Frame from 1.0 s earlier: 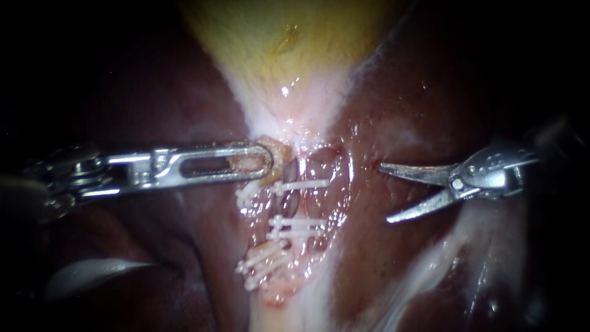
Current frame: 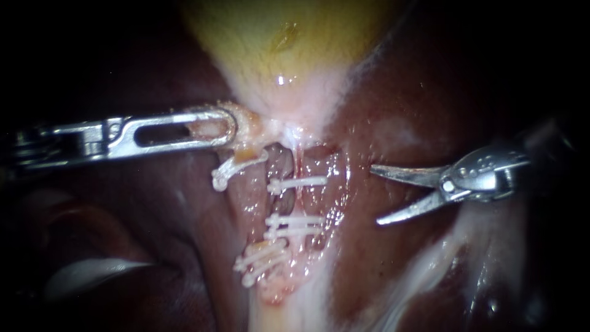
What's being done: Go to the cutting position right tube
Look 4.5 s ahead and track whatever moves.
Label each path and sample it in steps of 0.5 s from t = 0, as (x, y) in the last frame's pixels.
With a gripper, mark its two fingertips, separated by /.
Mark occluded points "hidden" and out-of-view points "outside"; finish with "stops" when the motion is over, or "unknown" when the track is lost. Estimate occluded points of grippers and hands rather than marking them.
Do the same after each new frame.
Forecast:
thin red tube with three white clips: (299, 199) (299, 199) (299, 199) (299, 199) (299, 199) (299, 201) (294, 198) (280, 196) stops
right gripper (scissors): (371, 169)/(378, 222) (348, 176)/(345, 221) (325, 183)/(313, 220) (301, 189)/(277, 220) (290, 193)/(268, 222) (281, 197)/(269, 230) (258, 196)/(263, 233) (236, 188)/(243, 226) stops

